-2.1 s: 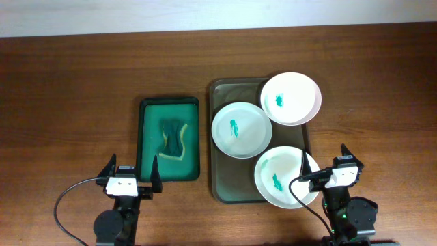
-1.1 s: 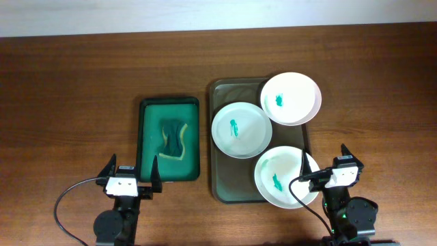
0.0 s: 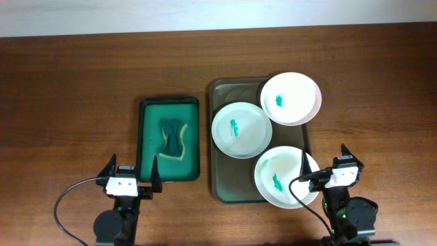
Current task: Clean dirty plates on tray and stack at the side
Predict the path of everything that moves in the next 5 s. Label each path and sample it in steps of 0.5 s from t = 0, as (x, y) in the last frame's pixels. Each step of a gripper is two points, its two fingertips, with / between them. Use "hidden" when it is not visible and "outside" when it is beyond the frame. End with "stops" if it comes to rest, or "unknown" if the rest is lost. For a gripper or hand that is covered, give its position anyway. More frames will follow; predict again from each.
robot's left gripper: (116, 155)/(154, 156) (99, 149)/(145, 155) (132, 131)/(167, 133) (160, 134)/(172, 133) (160, 133)/(171, 133) (161, 132)/(170, 132) (160, 130)/(169, 131) stops
robot's right gripper: (304, 150)/(340, 145) (322, 145)/(365, 139) (295, 119)/(328, 118) (271, 127)/(284, 127) (270, 130)/(275, 130) (270, 130)/(271, 130) (266, 135)/(270, 135) (257, 130)/(280, 129) (269, 130)/(274, 130) stops

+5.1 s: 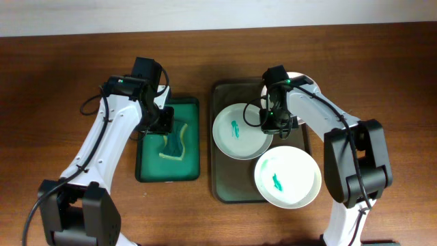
green and yellow sponge: (173, 139) (173, 139) (173, 138) (169, 133) (165, 128) (165, 126) (165, 125) (165, 124) (166, 123) (166, 122) (187, 112)
pale blue plate: (242, 131) (242, 131) (242, 131) (242, 132) (242, 132) (242, 133) (241, 135) (240, 137) stops
robot's left gripper: (158, 130)/(167, 130) (158, 130)/(168, 130) (167, 139)/(179, 139) (169, 144)/(180, 143) (166, 138)/(166, 138) (161, 116)/(161, 116) (161, 127)/(161, 127) (161, 126)/(161, 126) (161, 129)/(161, 129) (162, 124)/(162, 124) (178, 106)/(178, 106)
robot's right gripper: (271, 132)/(273, 132) (272, 131)/(272, 131) (272, 131)/(272, 131) (272, 131)/(272, 131) (272, 131)/(272, 131) (271, 132)/(271, 132) (271, 138)/(271, 138) (270, 140)/(271, 140) stops

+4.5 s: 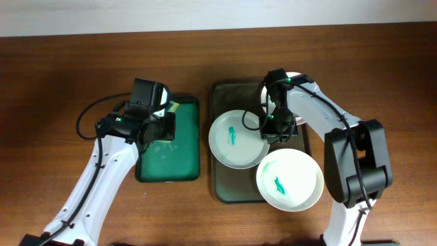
green and yellow sponge: (166, 122) (187, 112) (204, 109) (219, 113) (233, 126) (245, 128) (242, 129) (241, 135) (217, 116) (168, 118) (155, 123)
pale blue plate: (239, 139) (239, 139) (241, 137) (243, 135) (243, 136) (245, 136) (245, 137) (246, 137) (246, 137) (246, 137) (245, 132)
robot's left gripper: (162, 124)/(162, 124) (178, 106)/(178, 106) (203, 108)/(203, 108) (218, 113)/(218, 113) (235, 126)/(235, 126) (248, 135)/(248, 135) (241, 123)/(241, 123) (242, 136)/(242, 136) (235, 124)/(235, 124) (159, 118)/(159, 118) (153, 125)/(153, 125)
robot's right gripper: (269, 142)/(269, 142) (268, 141)/(268, 141) (274, 136)/(274, 136) (274, 136)/(274, 136) (273, 137)/(274, 137) (276, 138)/(276, 138) (275, 137)/(275, 137) (275, 137)/(276, 137) (275, 137)/(276, 137) (270, 140)/(279, 140) (274, 136)/(274, 136)

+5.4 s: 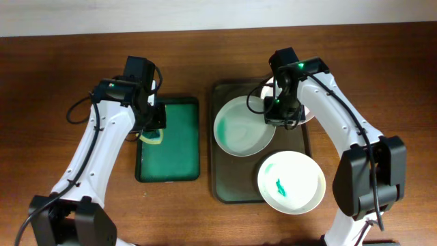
green and yellow sponge: (152, 126) (145, 134) (138, 142) (132, 143) (133, 143) (133, 143) (134, 142) (134, 141) (135, 140) (137, 139) (144, 135)
pale blue plate: (244, 126) (214, 111) (184, 96) (171, 81) (170, 76) (188, 75) (225, 75) (355, 89) (373, 116) (339, 131) (339, 133)
robot's left gripper: (152, 125)/(152, 125) (144, 135)/(144, 135) (140, 141)/(140, 141) (133, 143)/(133, 143) (134, 142)/(134, 142) (134, 142)/(134, 142) (134, 141)/(134, 141) (134, 140)/(134, 140) (135, 139)/(135, 139) (136, 138)/(136, 138) (139, 132)/(139, 132)
robot's right gripper: (274, 124)/(274, 124) (228, 110)/(228, 110) (215, 93)/(216, 93) (200, 78)/(200, 78) (203, 70)/(203, 70) (206, 74)/(206, 74) (233, 89)/(233, 89) (396, 105)/(397, 105) (403, 151)/(403, 151) (359, 153)/(360, 153) (336, 120)/(353, 128)

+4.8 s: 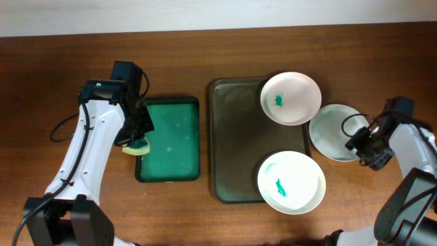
green and yellow sponge: (137, 139) (156, 130) (156, 130) (156, 130) (156, 130) (156, 131) (156, 131) (156, 130) (161, 126) (166, 121) (184, 100)
pale pink plate: (291, 98) (291, 98) (283, 104) (272, 114) (257, 126) (246, 135) (243, 137) (243, 137) (246, 133) (249, 129) (251, 127)
robot's left gripper: (137, 137)/(137, 137) (157, 127)/(157, 127) (157, 128)/(157, 128) (157, 128)/(157, 128) (157, 128)/(157, 128) (157, 128)/(157, 128) (157, 129)/(157, 129) (157, 128)/(157, 128) (157, 127)/(157, 127) (164, 122)/(164, 122) (181, 114)/(181, 114)
robot's right gripper: (349, 149)/(364, 162) (313, 107)/(327, 109) (317, 102)/(324, 103) (302, 116)/(302, 116) (277, 131)/(277, 131) (275, 138)/(275, 138) (271, 138)/(276, 139) (269, 130)/(276, 130) (271, 128)/(272, 128) (278, 132)/(283, 133) (270, 133)/(288, 134)

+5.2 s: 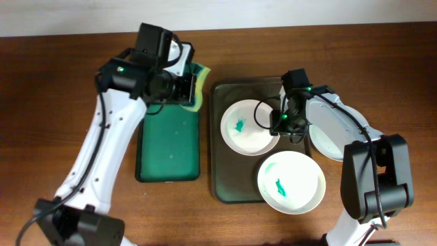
green and yellow sponge: (194, 87) (233, 104) (237, 111) (237, 117) (238, 117) (242, 125) (249, 127) (256, 130) (264, 132) (180, 91) (141, 103)
robot's left gripper: (192, 90)/(192, 90) (235, 108)/(235, 108) (237, 114)/(237, 114) (236, 117)/(236, 117) (238, 115)/(238, 115) (247, 128)/(247, 128) (238, 110)/(238, 110) (241, 127)/(241, 127) (265, 132)/(265, 132) (164, 96)/(164, 96) (144, 103)/(144, 103)
robot's right gripper: (271, 132)/(285, 133) (280, 130)/(281, 130) (279, 126)/(290, 128) (278, 132)/(278, 132) stops

